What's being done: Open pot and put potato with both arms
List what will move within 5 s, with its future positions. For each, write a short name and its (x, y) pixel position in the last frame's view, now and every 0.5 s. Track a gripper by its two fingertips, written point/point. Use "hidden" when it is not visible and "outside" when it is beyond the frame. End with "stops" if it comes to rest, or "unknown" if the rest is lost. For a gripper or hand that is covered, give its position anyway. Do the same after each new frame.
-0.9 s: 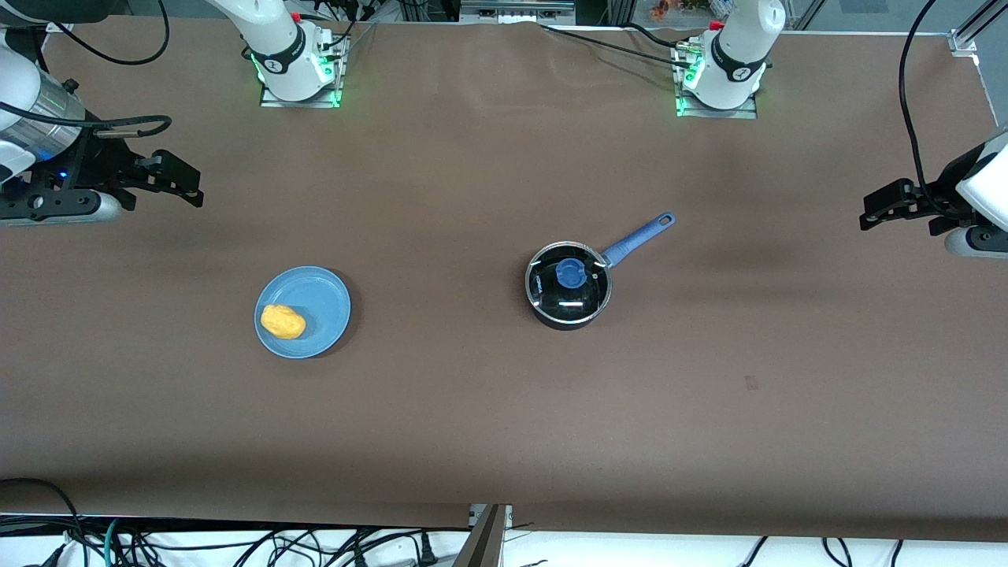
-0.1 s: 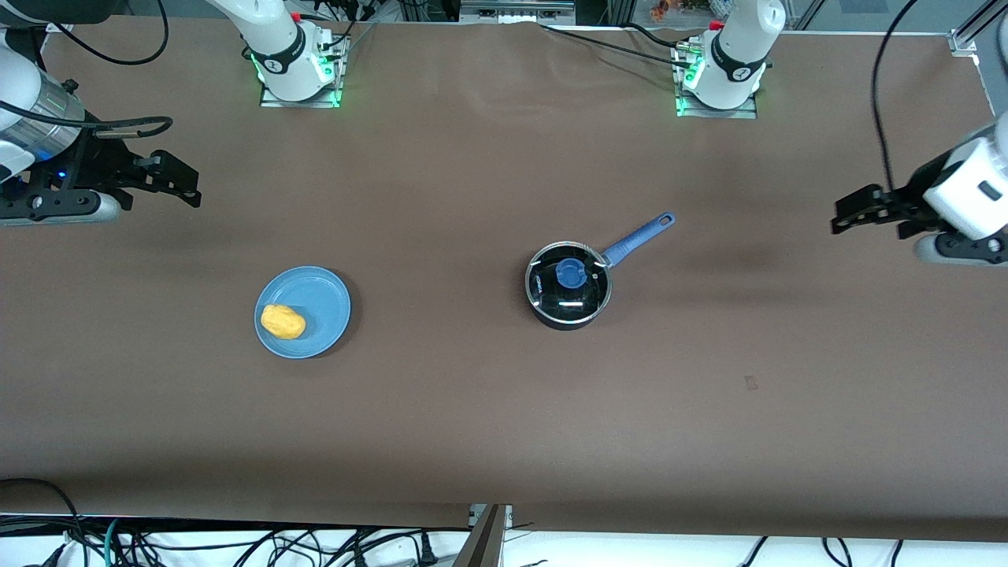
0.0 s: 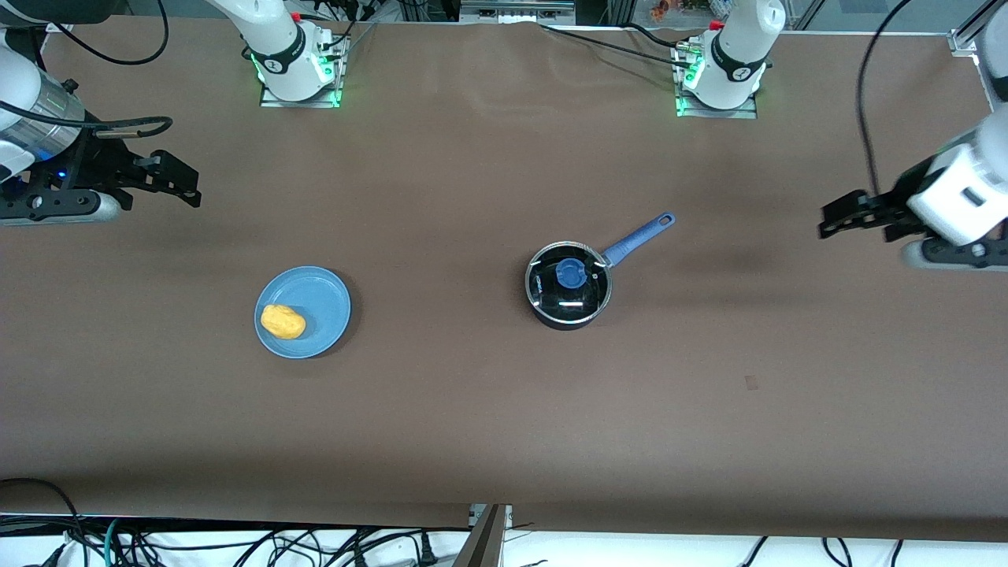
glass lid with blue knob: (567, 282) (567, 282) (567, 282) (567, 282) (567, 282) (566, 283) (580, 288) (671, 313) (787, 329) (827, 322) (831, 325)
robot's left gripper: (823, 232)/(884, 234) (679, 265)/(734, 261) (585, 280)/(632, 269) (551, 279)/(594, 267) (545, 273)/(585, 261) (551, 272)/(578, 264) (555, 273)/(582, 266) (646, 302)/(678, 298) (806, 315)/(837, 320) (827, 310)/(855, 314) (832, 314)/(859, 318)
robot's right gripper: (132, 205)/(195, 202) (111, 202)/(173, 202) (102, 201)/(164, 203) (101, 206)/(162, 208) (101, 216)/(162, 219) (134, 245)/(191, 247) (184, 272)/(234, 275) (246, 311)/(286, 324) (248, 313)/(286, 329) (254, 314)/(290, 331) (263, 313)/(297, 331)

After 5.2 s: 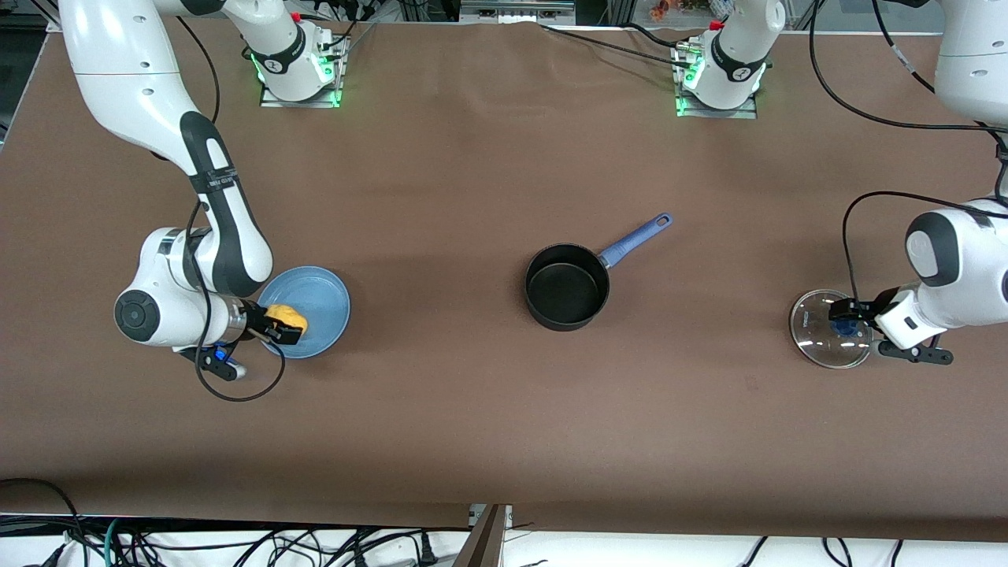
yellow potato: (287, 321) (287, 321) (295, 324) (361, 308) (463, 281) (565, 238) (566, 289) (568, 303) stops
robot's left gripper: (834, 316)/(870, 321) (863, 299)/(912, 307) (904, 244)/(971, 251) (881, 231)/(942, 231) (865, 232)/(926, 234) stops
robot's right gripper: (264, 313)/(297, 331) (266, 314)/(295, 330) (268, 317)/(298, 334) (328, 307)/(355, 330) (444, 270)/(472, 296) (547, 222)/(573, 247) (546, 219)/(575, 248) (513, 241)/(545, 271) (366, 266)/(411, 286) (173, 226)/(229, 232) (152, 162)/(210, 165)

